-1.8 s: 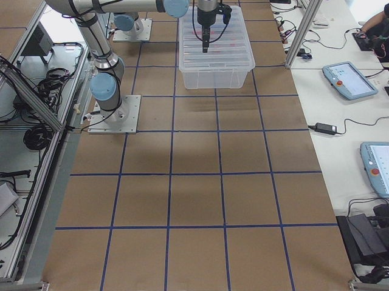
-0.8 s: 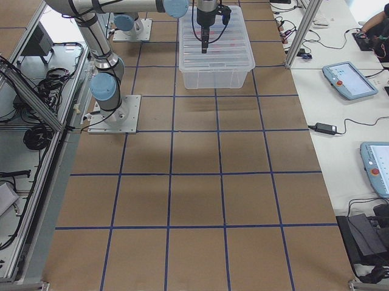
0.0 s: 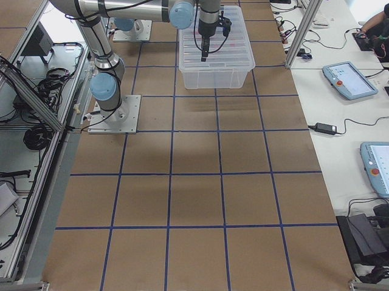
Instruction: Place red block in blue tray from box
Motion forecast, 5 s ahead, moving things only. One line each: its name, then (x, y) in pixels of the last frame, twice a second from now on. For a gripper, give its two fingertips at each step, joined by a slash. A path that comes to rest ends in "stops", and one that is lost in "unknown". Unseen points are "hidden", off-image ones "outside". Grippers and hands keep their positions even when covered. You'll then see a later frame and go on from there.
clear plastic box lid: (214, 38) (214, 38) (214, 38) (214, 38) (214, 38) (215, 43) (216, 49) (215, 55) (215, 60) stops
robot's left gripper: outside outside outside outside outside outside outside outside outside outside outside/(207, 7)
robot's right gripper: (205, 52)/(205, 64) (211, 57)/(211, 69) (216, 60)/(217, 72) (220, 67)/(221, 78) (221, 68)/(222, 80) (223, 75)/(224, 87) (224, 81)/(226, 94) (223, 89)/(227, 103) (223, 96)/(228, 110) (222, 99)/(228, 113) (224, 96)/(229, 110)

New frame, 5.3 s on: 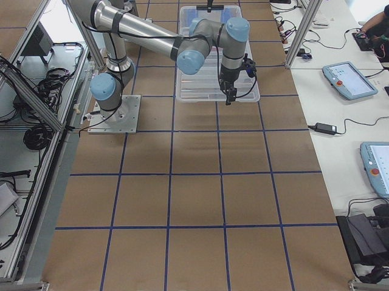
robot's left gripper: (210, 4)/(209, 12) (211, 14)/(212, 22) (210, 17)/(212, 26) (210, 21)/(211, 30) (211, 26)/(212, 34) (209, 29)/(210, 38) (209, 32)/(210, 41) (209, 32)/(209, 41) (210, 35)/(210, 38) (212, 30)/(213, 34) (212, 20)/(213, 24)
robot's right gripper: (223, 90)/(228, 104) (215, 76)/(218, 90) (215, 71)/(217, 84) (213, 72)/(215, 85) stops

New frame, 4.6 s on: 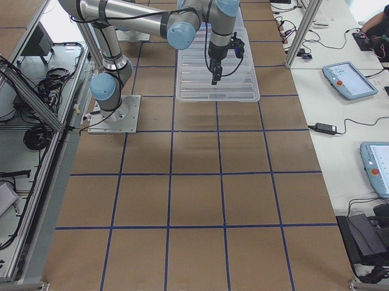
clear plastic box lid: (215, 64) (215, 64) (215, 64) (215, 64) (215, 64) (215, 64) (215, 63) (215, 60) (215, 57) (215, 53) (215, 45)
robot's left gripper: (212, 30)/(213, 33) (212, 18)/(213, 22) (213, 3)/(213, 6) outside (212, 7)/(211, 9) (210, 13)/(209, 16) outside/(210, 5) outside outside outside outside
robot's right gripper: (212, 70)/(214, 84) (211, 70)/(214, 84) (212, 71)/(214, 85) (213, 75)/(214, 89) (217, 89)/(217, 104) (222, 106)/(222, 122) (219, 108)/(219, 123) (220, 103)/(221, 118) (219, 100)/(220, 115) (220, 91)/(221, 104) (220, 80)/(220, 93)

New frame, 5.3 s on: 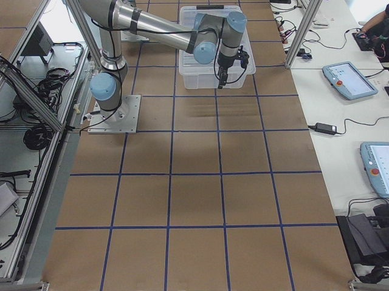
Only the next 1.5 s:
robot's right gripper: (219, 76)/(220, 88) (218, 71)/(218, 83) (219, 70)/(219, 82) (221, 57)/(220, 69)

